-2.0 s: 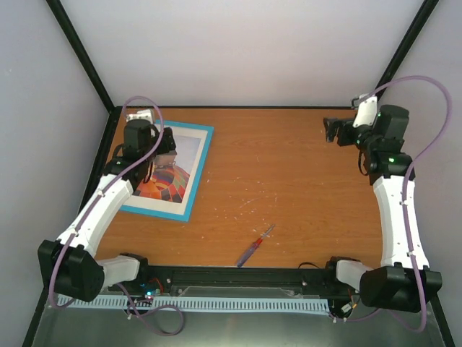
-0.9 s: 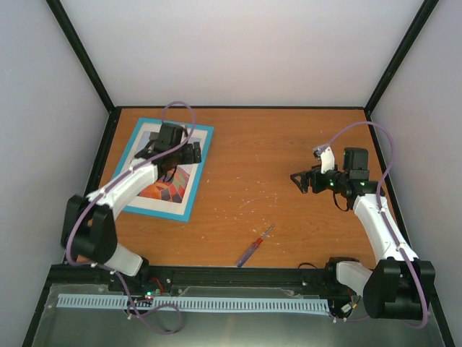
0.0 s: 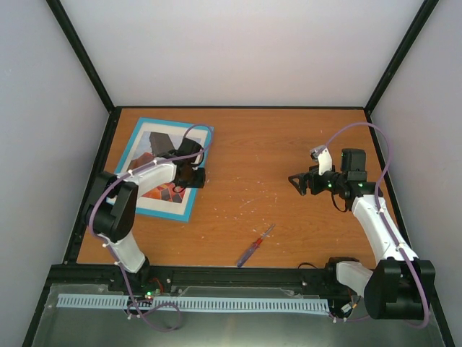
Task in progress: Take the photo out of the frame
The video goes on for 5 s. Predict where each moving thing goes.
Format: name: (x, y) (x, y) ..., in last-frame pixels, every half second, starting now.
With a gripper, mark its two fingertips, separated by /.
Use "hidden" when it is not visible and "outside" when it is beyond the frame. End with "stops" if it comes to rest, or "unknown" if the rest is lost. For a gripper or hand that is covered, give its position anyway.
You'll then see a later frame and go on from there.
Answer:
blue picture frame with photo: (162, 166) (162, 166) (173, 171) (211, 171) (211, 171) (211, 171) (211, 171) (211, 171) (211, 171) (217, 172) (239, 162)
robot's left gripper: (194, 183)/(203, 183) (191, 186)/(200, 186) (210, 187)/(215, 187) (246, 185)/(257, 187) (171, 162)/(190, 157) (163, 183)/(178, 175) (163, 161)/(178, 157) (164, 169)/(179, 167) (170, 169)/(183, 168) (188, 166)/(200, 172) (219, 178)/(230, 192)
robot's right gripper: (289, 178)/(309, 169) (289, 179)/(309, 171) (288, 180)/(308, 171) (288, 180)/(307, 171) (287, 181)/(305, 172) (259, 193)/(265, 182) (234, 220)/(235, 209) (232, 225)/(232, 214) (234, 224)/(234, 216) (245, 222)/(245, 218) (264, 208)/(265, 204)

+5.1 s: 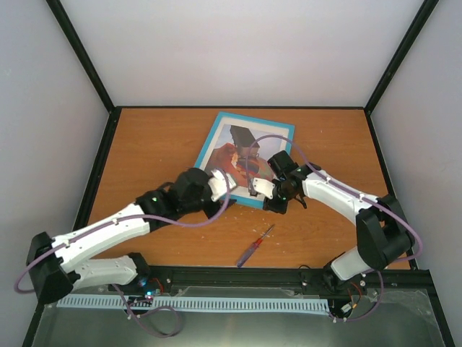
blue picture frame with photo: (244, 159) (242, 162) (240, 164) (238, 166) (237, 166) (236, 164) (233, 161) (228, 164) (227, 166) (227, 158) (227, 149)
robot's left gripper: (225, 186)/(235, 201) (242, 197)/(245, 213) (240, 194)/(241, 210) (238, 197)/(238, 211) (234, 195)/(234, 204) (235, 191)/(235, 196) (234, 175)/(235, 181) (226, 172)/(227, 179) (225, 170)/(226, 177) (222, 162)/(224, 170) (195, 120)/(220, 147)
robot's right gripper: (264, 208)/(265, 204) (261, 210)/(262, 206) (259, 212)/(260, 209) (258, 212)/(259, 209) (257, 211)/(258, 208) (257, 203)/(260, 188) (283, 195)/(286, 174) (282, 181)/(285, 161) (270, 181)/(269, 161) (268, 169)/(268, 159) (268, 157)/(269, 149)

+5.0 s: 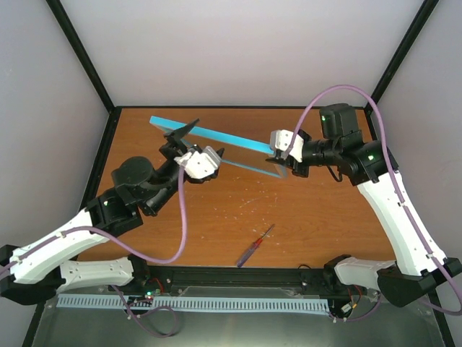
blue picture frame with photo: (227, 150) (238, 140) (251, 135) (254, 133) (254, 134) (253, 135) (251, 136) (252, 161) (251, 173) (253, 182) (253, 182)
robot's left gripper: (198, 119)/(222, 147) (177, 131)/(205, 143) (171, 140)/(190, 142) (196, 122)/(206, 128) (205, 118)/(207, 120) (198, 121)/(205, 125) (187, 124)/(199, 130) (195, 149)/(205, 153) (192, 156)/(203, 156) (189, 164)/(199, 162) (186, 174)/(197, 169)
robot's right gripper: (268, 158)/(269, 150) (287, 144)/(289, 138) (299, 131)/(301, 126) (301, 132)/(303, 127) (303, 130)/(305, 126) (303, 118)/(304, 117) (305, 115)/(306, 116) (307, 155)/(308, 157) (306, 177)/(308, 180) (308, 191)/(314, 198) (312, 175)/(321, 183)

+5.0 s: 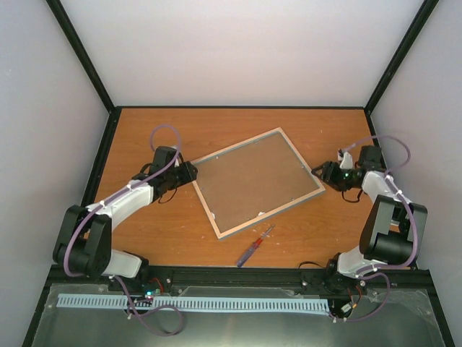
blue picture frame with photo: (253, 182) (253, 182) (253, 183) (255, 183) (265, 184) stops
purple and red screwdriver: (255, 247) (255, 247) (255, 247) (255, 247) (255, 247) (255, 247) (255, 247) (255, 247) (254, 245) (253, 243) (254, 230)
robot's left gripper: (187, 175)/(197, 171) (202, 195)/(212, 192) (199, 196)/(211, 192) (200, 205)/(210, 202) (211, 189)/(215, 189) (205, 178)/(216, 178) (248, 192)/(257, 198) (271, 222)/(277, 229) (270, 227)/(274, 232) (270, 232)/(271, 232) (275, 199)/(275, 199)
robot's right gripper: (313, 172)/(322, 179) (310, 174)/(320, 173) (307, 175)/(316, 174) (306, 175)/(314, 174) (306, 176)/(314, 175) (306, 177)/(314, 176) (306, 177)/(313, 177) (306, 177)/(313, 177) (305, 178)/(312, 178) (305, 178)/(312, 178) (307, 172)/(314, 172)

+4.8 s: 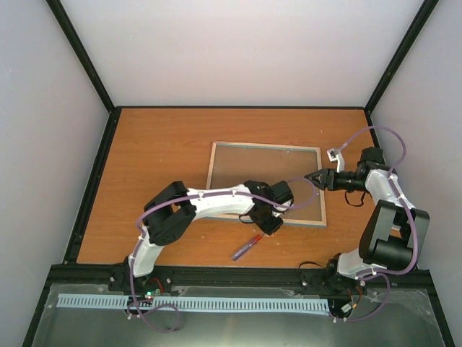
purple and red screwdriver: (253, 242) (257, 212) (261, 183) (262, 168) (264, 173) (261, 185) (258, 191) (256, 192) (256, 186) stops
robot's left gripper: (271, 228)/(272, 229) (263, 155)/(264, 155) (262, 144)/(263, 144) (257, 142)/(258, 142) (237, 151)/(249, 156) (255, 182)/(259, 198) (252, 185)/(252, 192) (248, 190)/(249, 193) (249, 184)/(251, 187) stops
robot's right gripper: (306, 178)/(312, 178) (306, 160)/(311, 157) (275, 181)/(275, 176) (265, 189)/(266, 186) (272, 192)/(274, 189) (276, 202)/(277, 200) (274, 211)/(275, 208) (273, 195)/(275, 183) (268, 191)/(271, 176) (265, 187)/(267, 177) (263, 183)/(266, 176)

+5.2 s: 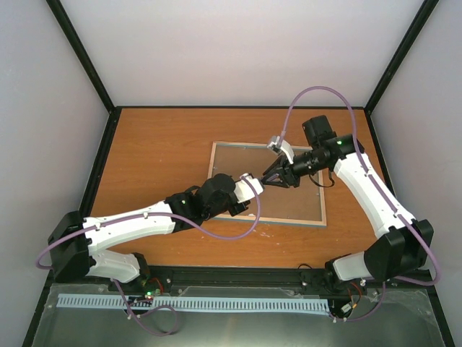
blue picture frame with photo: (265, 183) (265, 183) (265, 183) (265, 183) (264, 188) (263, 202) stops
purple and red screwdriver: (256, 183) (259, 174) (267, 173) (268, 178) (260, 181) (240, 182) (233, 183) (231, 184) (230, 184) (230, 182) (236, 178)
robot's left gripper: (251, 184)/(253, 187) (231, 169)/(246, 181) (199, 188)/(212, 187) (206, 182)/(212, 182) (206, 189)/(209, 189) (204, 204)/(207, 204) stops
robot's right gripper: (262, 181)/(264, 176) (262, 177)/(264, 174) (271, 173)/(274, 170) (270, 181)/(273, 178) (264, 180)/(266, 178) (239, 182)/(241, 179) (231, 183)/(234, 181) (229, 186)/(231, 183) (228, 185)/(231, 183) (229, 182)/(231, 180) (234, 180)/(237, 177)

